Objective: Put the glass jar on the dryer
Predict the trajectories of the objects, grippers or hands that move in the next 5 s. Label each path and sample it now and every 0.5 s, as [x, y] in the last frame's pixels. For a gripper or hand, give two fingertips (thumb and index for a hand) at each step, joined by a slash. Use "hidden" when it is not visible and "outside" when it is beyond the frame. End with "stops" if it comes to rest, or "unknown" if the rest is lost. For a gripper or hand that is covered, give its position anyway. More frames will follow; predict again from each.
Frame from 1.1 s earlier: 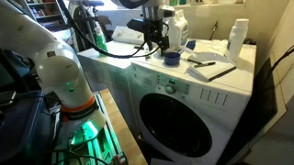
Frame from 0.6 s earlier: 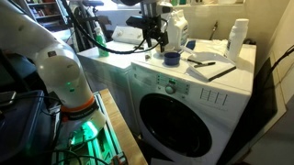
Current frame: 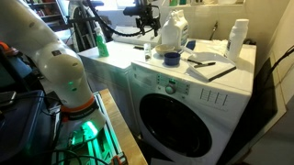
small clear glass jar: [147, 51] [147, 51] [147, 51] [148, 51] [148, 50] [146, 45] [131, 44] [125, 43] [124, 44] [124, 45] [123, 53]
human hand on the right: outside [20, 47]/[22, 50] [20, 46]/[23, 49] [22, 45]/[26, 48] [24, 45]/[27, 48] [23, 45]/[26, 49] [23, 45]/[26, 48] [24, 45]/[28, 48] [24, 46]/[28, 49] stops
gripper: [156, 36]/[145, 35] [156, 44]/[145, 43] [154, 46]/[143, 45] [153, 48]/[142, 47] [152, 50]/[146, 50] [150, 45]/[143, 45] [134, 44]/[127, 45] [128, 43]/[122, 44] [128, 44]/[121, 45] [127, 46]/[121, 46] [127, 53]/[121, 53]

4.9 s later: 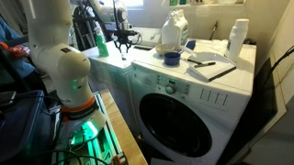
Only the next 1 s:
gripper: [127, 52]/[121, 53] [127, 55]/[118, 55] [126, 45]/[116, 47]

